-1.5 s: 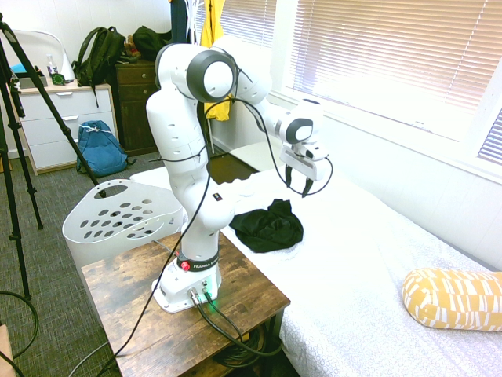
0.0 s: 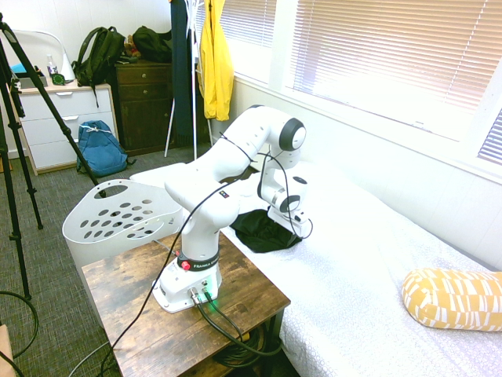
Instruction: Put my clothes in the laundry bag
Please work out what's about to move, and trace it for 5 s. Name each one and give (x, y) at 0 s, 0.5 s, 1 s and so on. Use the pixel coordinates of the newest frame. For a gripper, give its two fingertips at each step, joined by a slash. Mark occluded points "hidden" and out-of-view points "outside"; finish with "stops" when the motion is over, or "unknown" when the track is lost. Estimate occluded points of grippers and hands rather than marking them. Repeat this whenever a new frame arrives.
black garment: (267, 227) (267, 227) (267, 227) (267, 227) (267, 226) (267, 205) (243, 166) (179, 148) (147, 190) (140, 206) (138, 216)
gripper: (288, 244)/(276, 235) (287, 249)/(275, 240) (286, 250)/(280, 244) (283, 246)/(281, 245) (281, 236)/(281, 235) (282, 185)/(282, 185) (248, 121)/(248, 120) (178, 105)/(177, 105) (137, 133)/(137, 132) (130, 157)/(129, 157) (121, 176)/(121, 176)

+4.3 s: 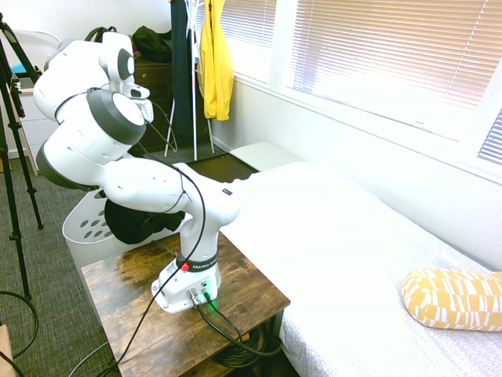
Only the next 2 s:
black garment: (141, 200) (139, 213) (138, 217) hidden hidden
gripper: (128, 148)/(127, 148) (123, 169)/(122, 169) (124, 177)/(123, 177) (131, 177)/(121, 176) (170, 163)/(154, 161)

